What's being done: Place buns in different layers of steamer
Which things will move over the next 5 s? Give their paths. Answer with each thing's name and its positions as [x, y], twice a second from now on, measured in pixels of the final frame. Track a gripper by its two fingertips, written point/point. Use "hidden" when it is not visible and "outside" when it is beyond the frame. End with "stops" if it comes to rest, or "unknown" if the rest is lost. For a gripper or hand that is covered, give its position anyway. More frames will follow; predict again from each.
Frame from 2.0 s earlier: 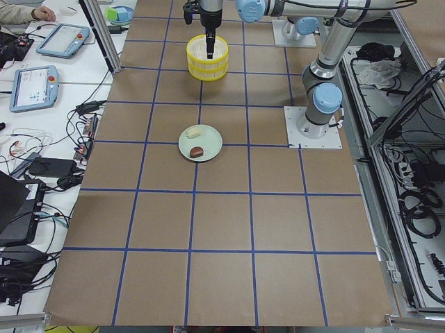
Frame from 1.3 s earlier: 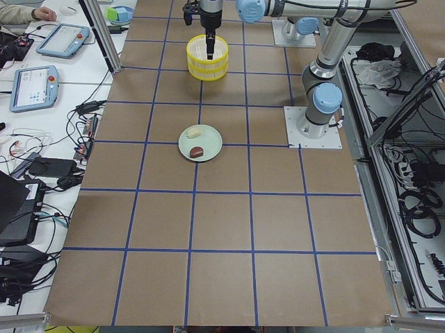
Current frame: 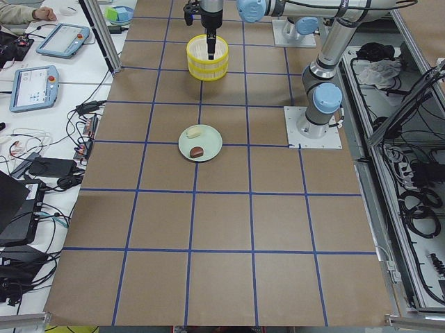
white bun: [194, 132] [194, 132] [194, 132] [194, 132] [194, 132] [194, 132] [194, 132] [194, 132] [194, 131] [188, 123] [183, 116]
yellow steamer layer: [207, 53] [207, 53] [207, 53] [207, 53] [207, 53] [207, 53] [208, 49] [209, 44] [210, 36] [215, 17] [220, 1]
robot's left gripper: [211, 60]/[211, 46] [211, 62]/[210, 48] [209, 84]/[205, 68] [201, 100]/[196, 83] [197, 118]/[191, 102] [195, 128]/[189, 112] [198, 138]/[192, 122] [197, 140]/[192, 124] [195, 141]/[190, 128] [190, 135]/[189, 132] [180, 119]/[179, 117]
robot's right gripper: outside outside outside outside [212, 11]/[213, 2] [206, 36]/[206, 26] [207, 43]/[207, 35] [207, 40]/[207, 39] [209, 28]/[209, 27] [215, 1]/outside outside

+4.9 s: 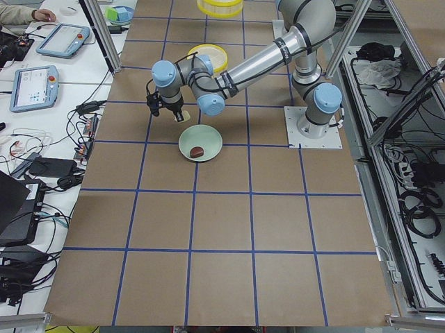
yellow steamer layer: [220, 1] [220, 0] [221, 0] [221, 0] [222, 0] [222, 0] [219, 11] [215, 22] [212, 33] [208, 45] [206, 50]
robot's left gripper: [181, 123]/[181, 121] [178, 87]/[178, 85] [186, 66]/[185, 65] [194, 58]/[193, 57] [202, 55]/[202, 54] [204, 57]/[199, 47] [195, 64]/[187, 49] [187, 93]/[182, 78] [190, 125]/[187, 110] [199, 142]/[196, 127] [200, 153]/[196, 138]
robot's right gripper: outside outside outside outside outside outside outside outside [213, 19]/[213, 18] [210, 31]/[210, 31] [208, 37]/[209, 37]

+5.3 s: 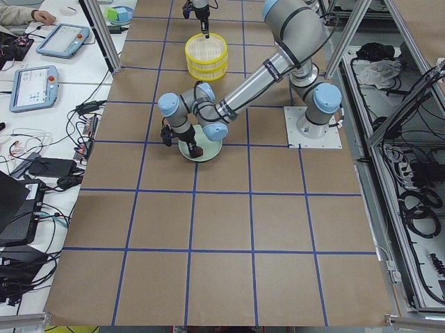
brown bun: [197, 152] [192, 144] [186, 136] [183, 124] [185, 97] [188, 70] [191, 56] [194, 50] [197, 45] [200, 46] [201, 46]
robot's left gripper: [198, 156]/[195, 143] [197, 154]/[195, 149] [188, 144]/[188, 141] [181, 120]/[180, 118] [180, 87]/[179, 85] [189, 63]/[188, 61] [195, 46]/[194, 44] [205, 47]/[200, 38] [203, 49]/[195, 34] [189, 59]/[186, 43] [198, 60]/[197, 45]
robot's right gripper: [208, 38]/[208, 38] [208, 38]/[208, 37] [209, 39]/[209, 38] [208, 39]/[209, 33] [213, 15]/[214, 5] outside outside stops

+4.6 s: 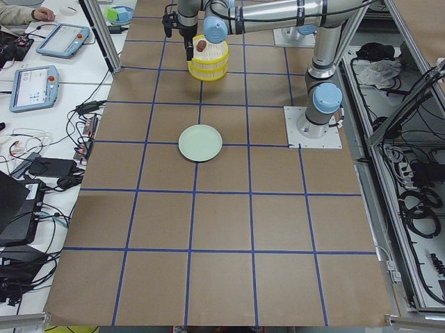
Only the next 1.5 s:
robot's left gripper: [190, 61]/[188, 45] [201, 59]/[200, 45] [206, 58]/[205, 45] [205, 58]/[204, 45]

